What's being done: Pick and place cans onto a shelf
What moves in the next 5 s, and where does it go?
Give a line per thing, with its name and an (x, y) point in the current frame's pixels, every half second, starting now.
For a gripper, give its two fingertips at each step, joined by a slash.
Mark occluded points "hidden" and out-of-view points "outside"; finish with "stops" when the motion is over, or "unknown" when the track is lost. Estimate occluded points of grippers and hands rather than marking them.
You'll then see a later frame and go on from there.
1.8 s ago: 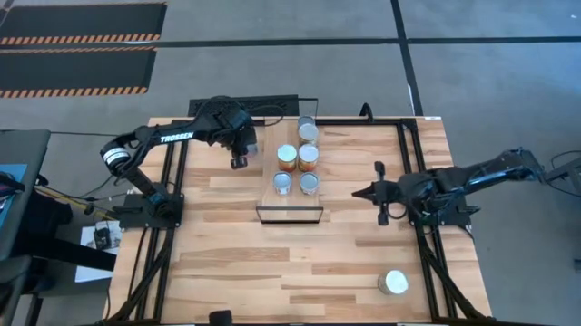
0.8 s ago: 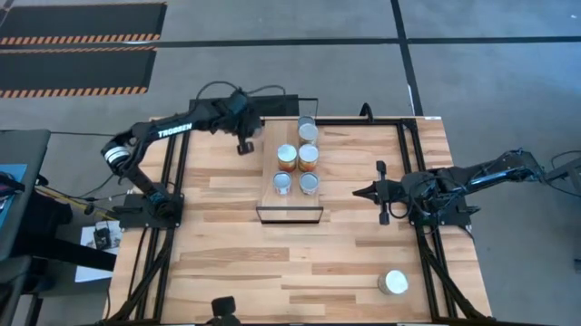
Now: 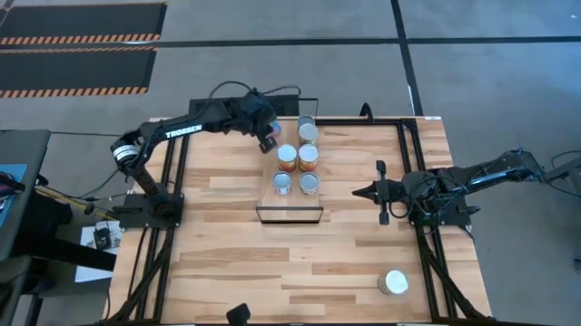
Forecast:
robot's left gripper: (272, 130)/(272, 130) (280, 131)/(280, 132) (282, 131)/(283, 132) (284, 133)/(285, 135) (285, 130)/(286, 132) (279, 123)/(281, 128) (264, 139)/(265, 139) (262, 142)/(263, 143) (262, 139)/(262, 139) (270, 137)/(271, 137) (277, 136)/(277, 137)
robot's right gripper: (353, 194)/(353, 194) (353, 194)/(353, 194) (353, 194)/(353, 194) (353, 196)/(353, 196) (353, 196)/(353, 196) (353, 196)/(353, 196) (338, 175)/(338, 175) (327, 161)/(327, 161) (317, 160)/(317, 160) stops

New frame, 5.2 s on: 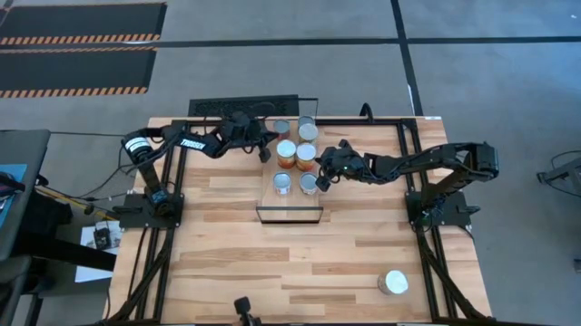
tall pale-label can: (392, 283) (392, 283) (392, 283) (392, 283) (392, 283) hidden hidden hidden (387, 268) (360, 261) (315, 250)
robot's left gripper: (278, 135)/(278, 135) (277, 132)/(277, 132) (277, 130)/(277, 131) (270, 143)/(270, 143) (260, 161)/(260, 162) (258, 167)/(258, 168) (260, 172)/(260, 172) stops
robot's right gripper: (316, 160)/(316, 160) (316, 160)/(316, 160) (315, 161)/(315, 160) (321, 162)/(321, 162) (347, 212)/(347, 212) (367, 263)/(368, 257) (389, 288)/(394, 275) (384, 283)/(390, 273) (385, 285)/(390, 277) (357, 273)/(357, 273) (300, 263)/(300, 263)

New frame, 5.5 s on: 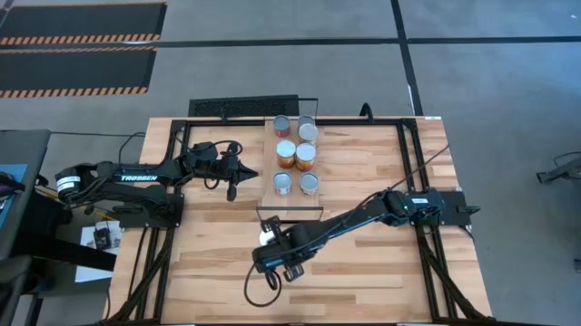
tall pale-label can: (270, 239) (269, 244) (269, 245) (269, 245) (269, 245) (269, 245) (269, 245) (265, 246) (260, 197) (254, 148) (260, 145)
robot's left gripper: (258, 174)/(258, 174) (257, 175)/(257, 175) (255, 175)/(255, 176) (246, 186)/(246, 187) (236, 216)/(236, 217) (251, 241)/(248, 248) (265, 247)/(261, 254) (261, 255)/(261, 255) (254, 205)/(254, 205) (252, 149)/(252, 149) (265, 142)/(265, 142)
robot's right gripper: (275, 248)/(275, 248) (274, 258)/(273, 254) (287, 254)/(284, 247) (305, 262)/(305, 262) (321, 244)/(321, 244) stops

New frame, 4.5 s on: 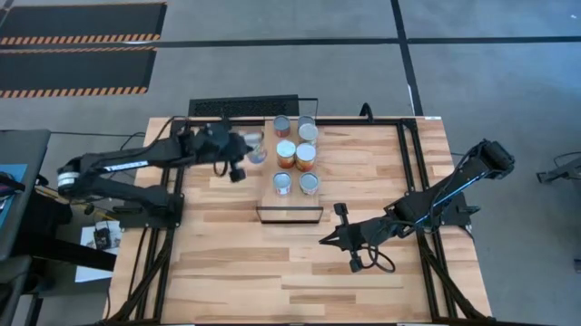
tall pale-label can: (254, 148) (260, 145) (267, 143) (269, 142) (269, 142) (269, 142) (270, 141) (273, 140) stops
robot's left gripper: (252, 149)/(252, 149) (265, 142)/(265, 142) (269, 140)/(269, 140) (272, 140)/(272, 141) (267, 128)/(268, 132) (251, 147)/(251, 147) (260, 147)/(260, 147) (264, 143)/(264, 143) (264, 140)/(264, 140) (265, 138)/(265, 138) (268, 137)/(268, 137)

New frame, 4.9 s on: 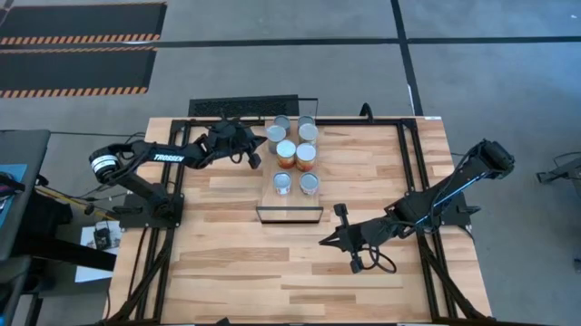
robot's right gripper: (320, 244)/(320, 243) (320, 244)/(320, 244) (321, 244)/(320, 244) (322, 247)/(321, 246) (321, 247)/(321, 246) (324, 202)/(324, 202) (332, 148)/(332, 148) (325, 141)/(325, 140) (315, 140)/(315, 140) (319, 141)/(319, 141) (317, 156)/(317, 156)

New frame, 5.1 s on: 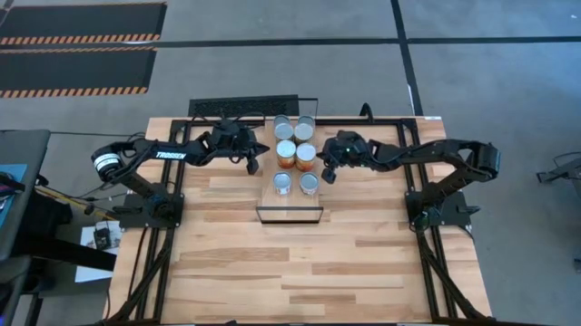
robot's left gripper: (269, 148)/(269, 148) (269, 150)/(269, 150) (267, 169)/(267, 169) (271, 184)/(271, 184) (272, 182)/(272, 182) (261, 174)/(261, 174) (244, 169)/(244, 169) (232, 169)/(232, 169) (225, 172)/(225, 172) (226, 180)/(226, 180) (226, 180)/(226, 180)
robot's right gripper: (317, 156)/(317, 156) (316, 154)/(316, 154) (326, 178)/(326, 178) (316, 185)/(316, 185) (311, 185)/(311, 185) (326, 182)/(326, 182) (344, 178)/(344, 178) (354, 183)/(354, 183) (363, 177)/(363, 177) stops

